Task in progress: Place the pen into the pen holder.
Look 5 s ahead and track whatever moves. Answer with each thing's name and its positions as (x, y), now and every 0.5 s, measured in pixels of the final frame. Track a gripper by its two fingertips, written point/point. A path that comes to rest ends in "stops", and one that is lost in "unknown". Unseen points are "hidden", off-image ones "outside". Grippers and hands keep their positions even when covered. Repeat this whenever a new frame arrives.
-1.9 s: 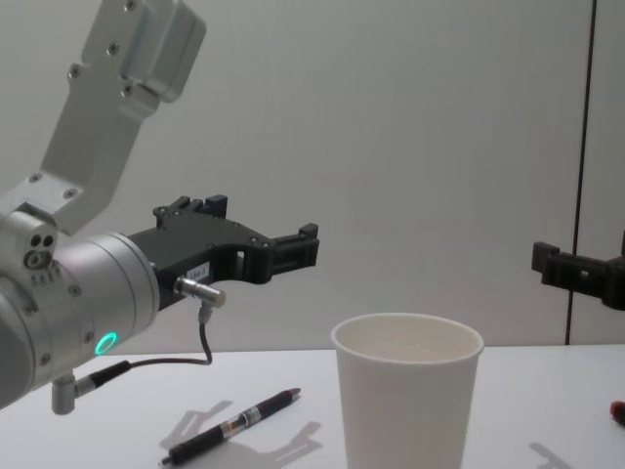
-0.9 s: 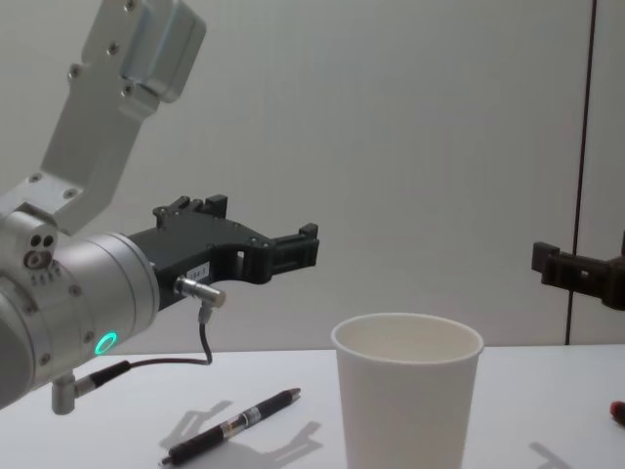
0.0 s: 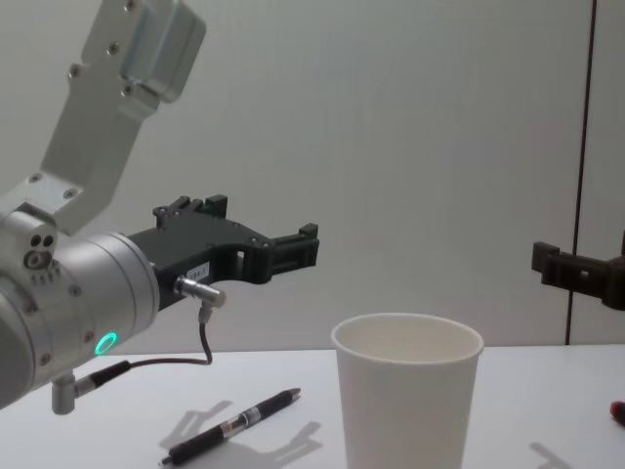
right gripper: (541, 257)/(623, 243) (541, 257)/(623, 243) (540, 263)/(623, 248) (572, 275)/(623, 259) (618, 299)/(623, 284) (617, 331)/(623, 314) (615, 363)/(623, 344) (601, 396)/(623, 374) (583, 415)/(623, 391) (576, 420)/(623, 395) (576, 422)/(623, 396)

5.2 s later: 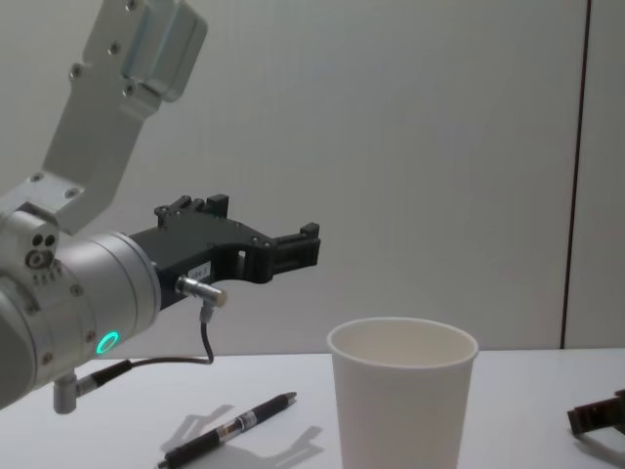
black marker with red ends: hidden hidden hidden hidden hidden hidden hidden hidden (609, 353) (601, 289) (586, 191)
right gripper: (576, 422)/(623, 397) (579, 422)/(623, 400) (582, 422)/(623, 403) (585, 422)/(623, 406) (589, 421)/(618, 409) (593, 420)/(613, 412) (595, 419)/(610, 413) (596, 418)/(610, 412) (573, 357)/(588, 352) (545, 254)/(560, 250) (521, 138)/(538, 136)

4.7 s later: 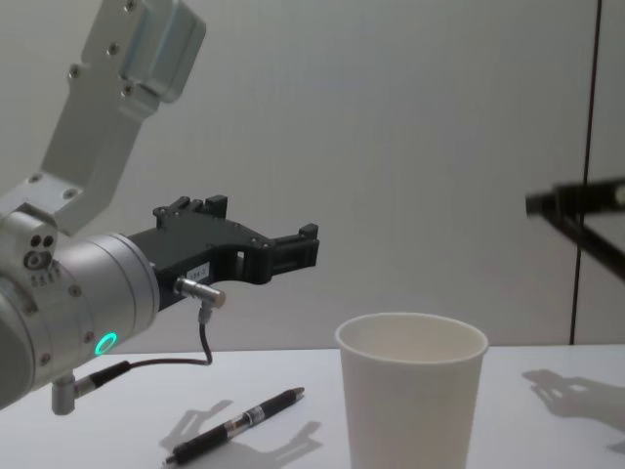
black marker with red ends: (595, 246) (580, 153) (543, 142) (487, 116) (448, 107) (439, 147) (417, 155) (389, 130) (393, 160) (393, 190) (387, 225)
right gripper: (533, 205)/(549, 202) (514, 93)/(530, 92) (471, 77)/(489, 76) (414, 37)/(434, 36) (372, 18)/(395, 17) (363, 60)/(385, 60) (340, 64)/(362, 65) (306, 33)/(330, 33) (308, 66)/(332, 63) (314, 97)/(338, 92) (306, 132)/(329, 127)

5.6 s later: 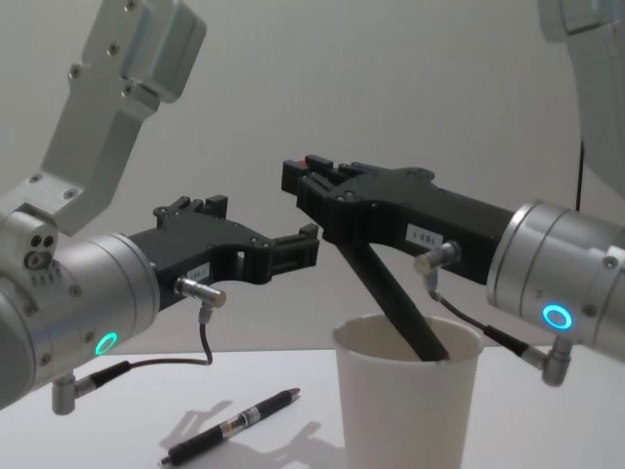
black marker with red ends: (376, 270) (370, 281) (366, 312) (359, 342) (355, 361) stops
white paper cup: (406, 397) (406, 397) (401, 396) (391, 395) (385, 394) stops
right gripper: (291, 176)/(314, 170) (286, 188)/(310, 182) (288, 213)/(312, 205) (277, 211)/(334, 192) (314, 163)/(393, 140) (452, 62)/(529, 49) (493, 52)/(570, 42) (520, 191)/(605, 178) (541, 255)/(623, 242) stops

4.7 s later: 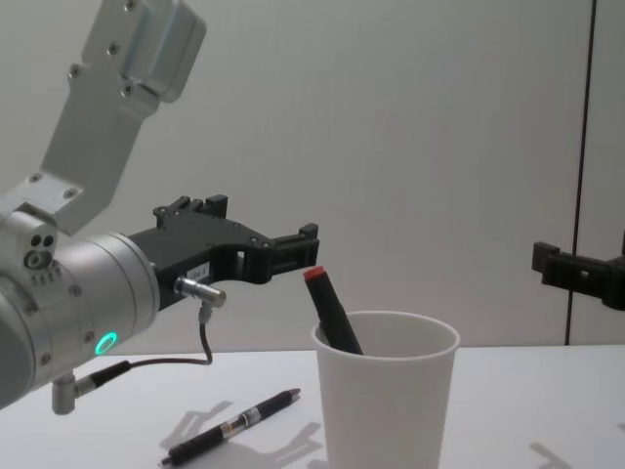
left gripper: (219, 207)/(310, 236) (210, 215)/(299, 244) (174, 252)/(250, 281) (163, 288)/(233, 314) (170, 320)/(241, 348) (175, 347)/(249, 379) (182, 370)/(257, 405) (195, 385)/(269, 421) (208, 395)/(281, 428) (218, 400)/(284, 428) (226, 403)/(280, 426)

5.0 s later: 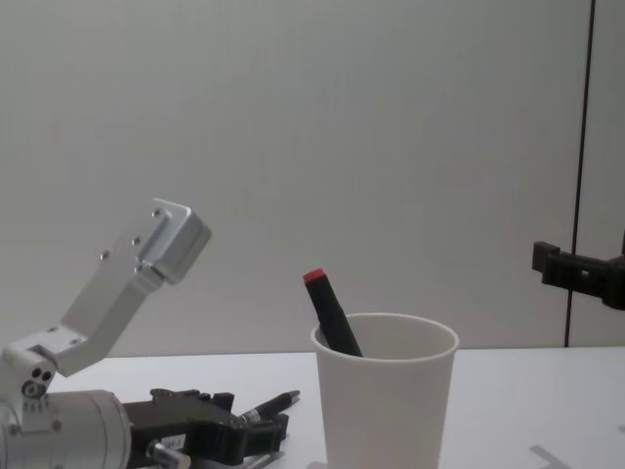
black ballpoint pen: (231, 426) (231, 426) (231, 426) (231, 426) (232, 427) (233, 429) (233, 429) (222, 409) (206, 373) (183, 277) (169, 208)
left gripper: (226, 403)/(280, 426) (228, 405)/(276, 425) (231, 406)/(272, 424) (234, 408)/(267, 423) (236, 409)/(261, 423) (238, 411)/(254, 422) (238, 411)/(253, 422) (227, 392)/(242, 402) (211, 356)/(227, 366) (184, 261)/(202, 270) (167, 191)/(187, 201)
right gripper: (541, 257)/(623, 243) (541, 257)/(623, 243) (541, 257)/(623, 243) (541, 257)/(623, 243) (541, 257)/(623, 243) (541, 257)/(623, 243) (541, 257)/(623, 243) (541, 257)/(623, 243) (541, 257)/(623, 243) (540, 252)/(623, 238) (539, 243)/(623, 231)

